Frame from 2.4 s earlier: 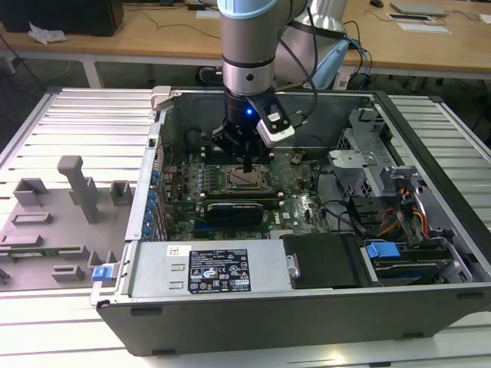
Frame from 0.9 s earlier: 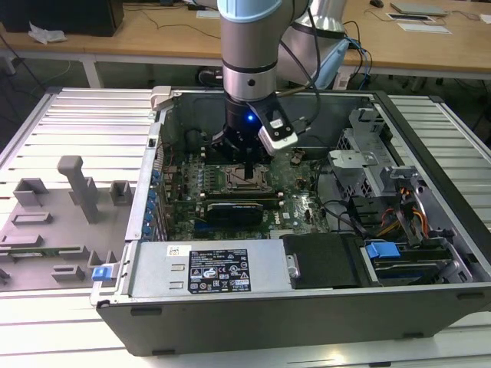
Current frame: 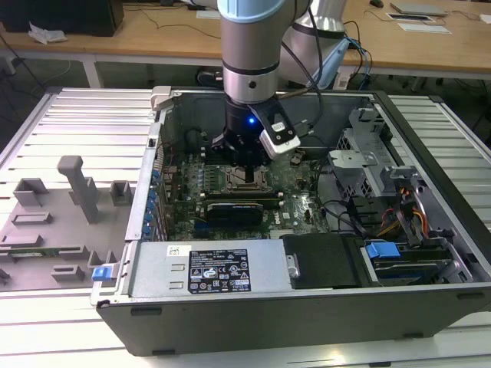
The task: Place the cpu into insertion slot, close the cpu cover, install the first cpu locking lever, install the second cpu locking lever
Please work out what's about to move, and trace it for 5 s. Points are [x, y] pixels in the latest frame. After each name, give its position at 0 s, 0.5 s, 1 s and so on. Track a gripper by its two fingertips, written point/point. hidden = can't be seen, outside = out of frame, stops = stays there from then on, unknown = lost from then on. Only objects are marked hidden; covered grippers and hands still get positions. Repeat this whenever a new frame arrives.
metal cpu locking lever: [255, 183] [254, 184] [252, 185] [251, 186] [250, 187] [249, 188] [247, 189] stops
gripper: [250, 180]/[249, 180] [247, 181]/[247, 181] [244, 182]/[244, 182] [242, 183]/[242, 183] [242, 184]/[242, 184] [240, 186]/[240, 186] [236, 186]/[235, 186] [231, 188]/[230, 188] [226, 188]/[226, 188] stops

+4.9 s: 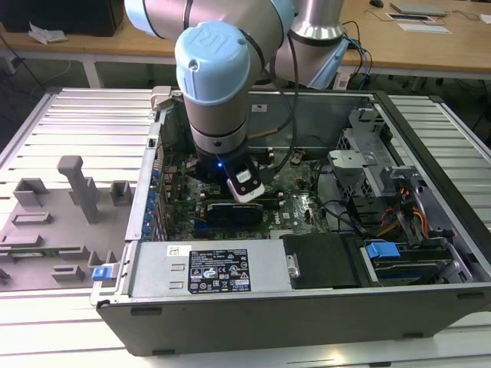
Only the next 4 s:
gripper: [226, 189]/[225, 189] [225, 189]/[225, 189] [225, 183]/[225, 183] [231, 181]/[231, 181] [241, 181]/[240, 181] [247, 182]/[247, 182] [247, 180]/[247, 180] [247, 173]/[246, 173] [247, 172]/[246, 172]

